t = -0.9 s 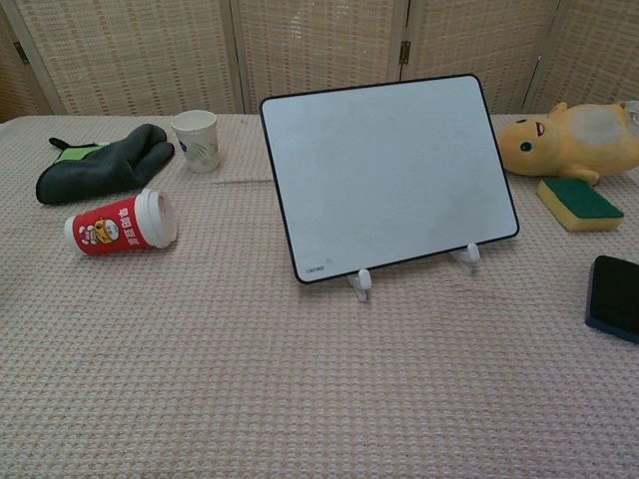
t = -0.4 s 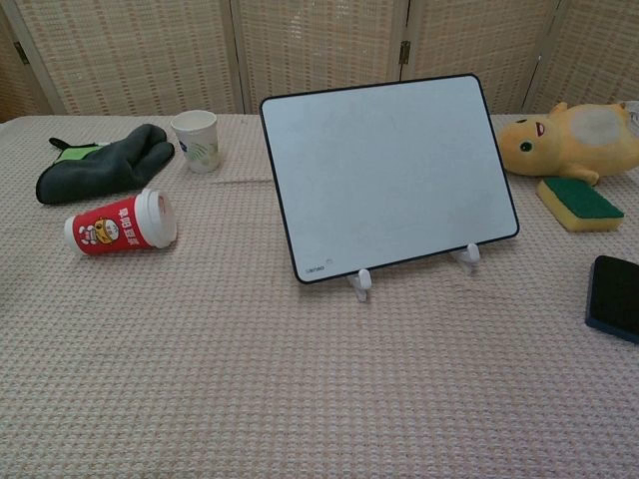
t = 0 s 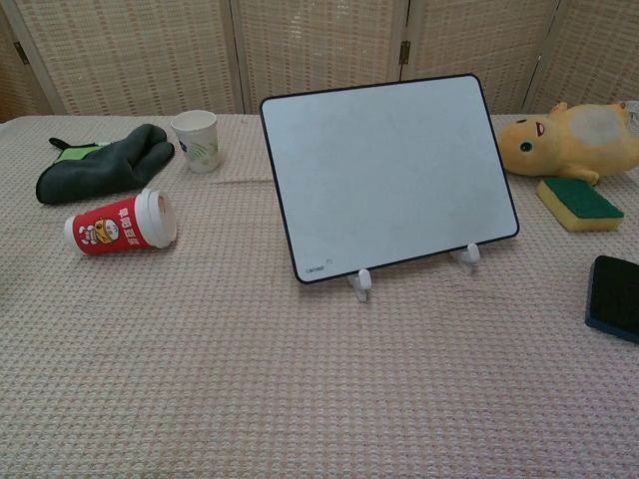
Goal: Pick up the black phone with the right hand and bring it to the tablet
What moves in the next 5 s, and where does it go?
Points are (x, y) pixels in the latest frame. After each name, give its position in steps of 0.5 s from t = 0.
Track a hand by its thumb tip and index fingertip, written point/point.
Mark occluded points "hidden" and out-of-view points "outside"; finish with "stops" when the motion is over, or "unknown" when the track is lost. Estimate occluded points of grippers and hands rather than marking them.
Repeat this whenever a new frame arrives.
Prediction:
black phone: (622, 300) (622, 300) (622, 300) (624, 302) (620, 291) (568, 236) (499, 157) (460, 150) (451, 155) (446, 157) (442, 159)
right robot hand: outside (637, 315)/(615, 246) (637, 325)/(589, 259) (637, 325)/(591, 276) (637, 313)/(590, 262) (592, 265)/(553, 202) (519, 190)/(498, 116) (479, 178)/(456, 110) (468, 182)/(447, 118) (463, 185)/(432, 98) (460, 187)/(423, 86)

